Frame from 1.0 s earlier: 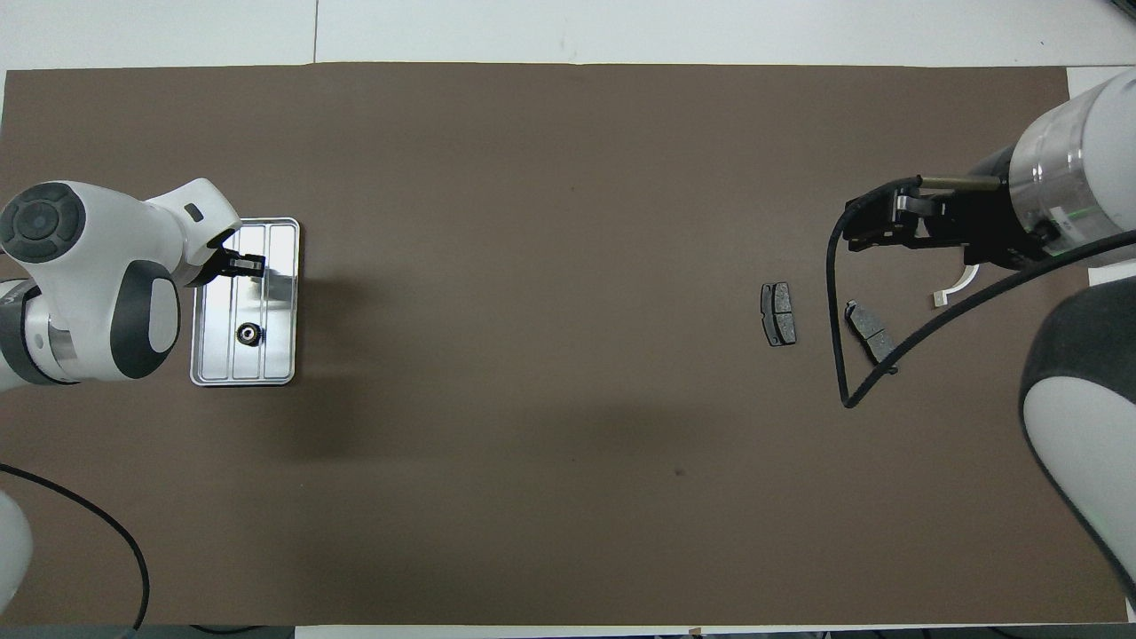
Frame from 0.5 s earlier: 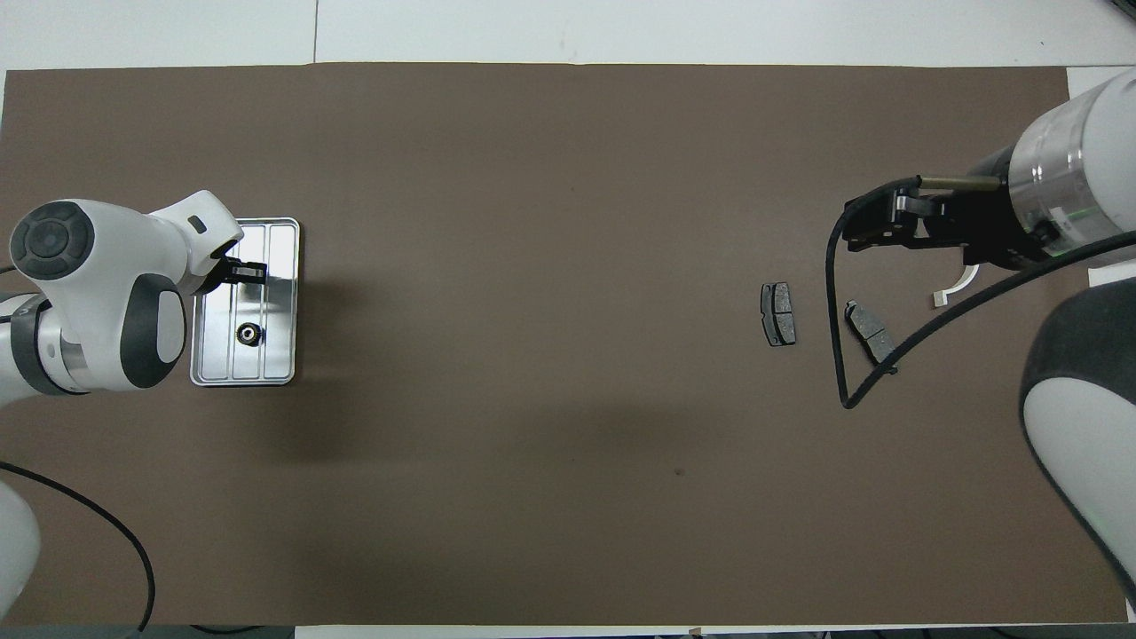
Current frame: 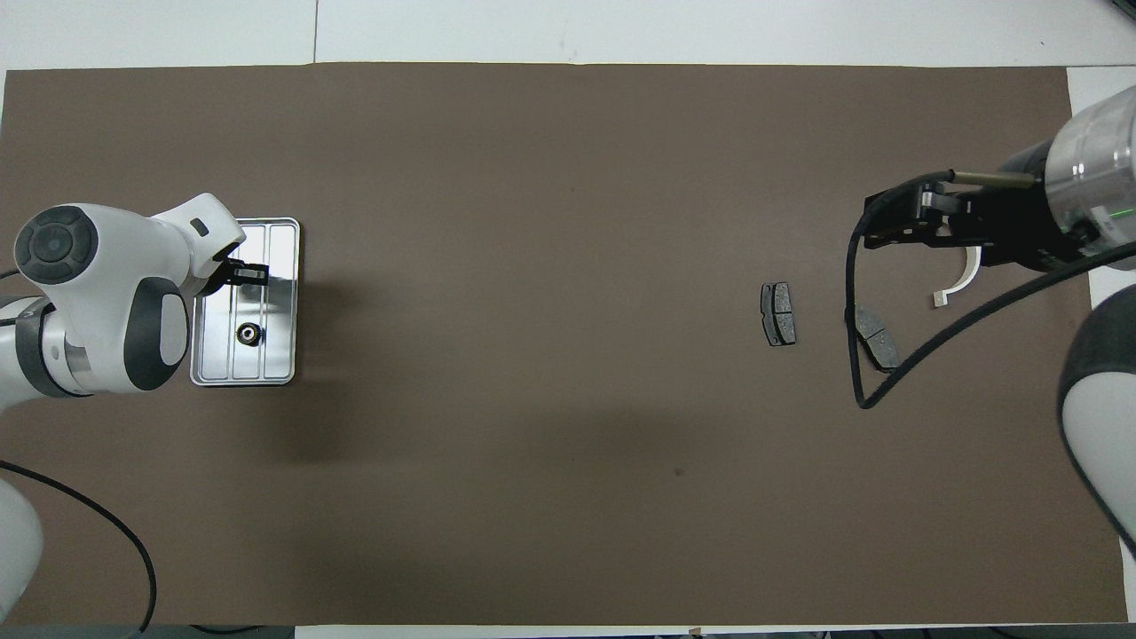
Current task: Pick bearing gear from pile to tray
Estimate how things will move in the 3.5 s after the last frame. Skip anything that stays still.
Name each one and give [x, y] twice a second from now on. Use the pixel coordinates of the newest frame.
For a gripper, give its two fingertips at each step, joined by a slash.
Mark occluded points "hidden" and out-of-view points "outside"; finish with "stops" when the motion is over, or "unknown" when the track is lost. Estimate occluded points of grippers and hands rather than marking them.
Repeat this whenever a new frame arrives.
robot's left gripper: [254, 272]/[236, 270] [270, 267]/[213, 261] [167, 194]/[85, 206] [121, 282]/[21, 294] [141, 283]/[46, 293] [151, 278]/[55, 286] [158, 279]/[63, 284] [159, 282]/[64, 286]
robot's right gripper: [980, 252]/[873, 236] [1016, 249]/[909, 230] [1022, 249]/[915, 229] [1047, 259]/[945, 234] [1062, 277]/[957, 261] [1065, 270]/[960, 266] [1064, 260]/[959, 256] [1055, 254]/[952, 247]

